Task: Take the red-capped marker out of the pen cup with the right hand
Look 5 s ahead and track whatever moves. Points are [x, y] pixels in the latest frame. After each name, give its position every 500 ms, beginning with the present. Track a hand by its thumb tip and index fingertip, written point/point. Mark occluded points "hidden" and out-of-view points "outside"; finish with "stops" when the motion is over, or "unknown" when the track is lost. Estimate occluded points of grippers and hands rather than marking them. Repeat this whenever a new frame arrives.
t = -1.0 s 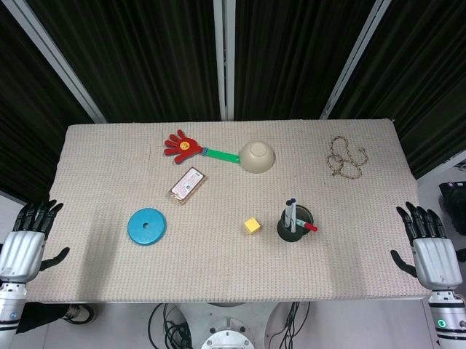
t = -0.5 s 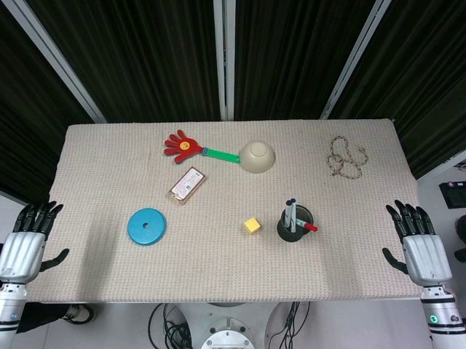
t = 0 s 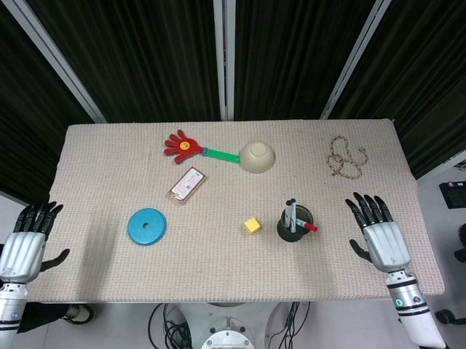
red-capped marker: [301, 223] [301, 223] [301, 223] [301, 223] [302, 223] [302, 223] [304, 219] [325, 207] [341, 209] [340, 226] [343, 233]
right robot hand: [351, 241]/[347, 200] [323, 238]/[315, 212] [314, 234]/[309, 212] [310, 233]/[310, 215] [311, 232]/[311, 215] [312, 231]/[312, 216] [316, 228]/[314, 217] [337, 217]/[337, 208] [350, 218]/[350, 204] [360, 236]/[359, 205] [379, 246]/[380, 200]

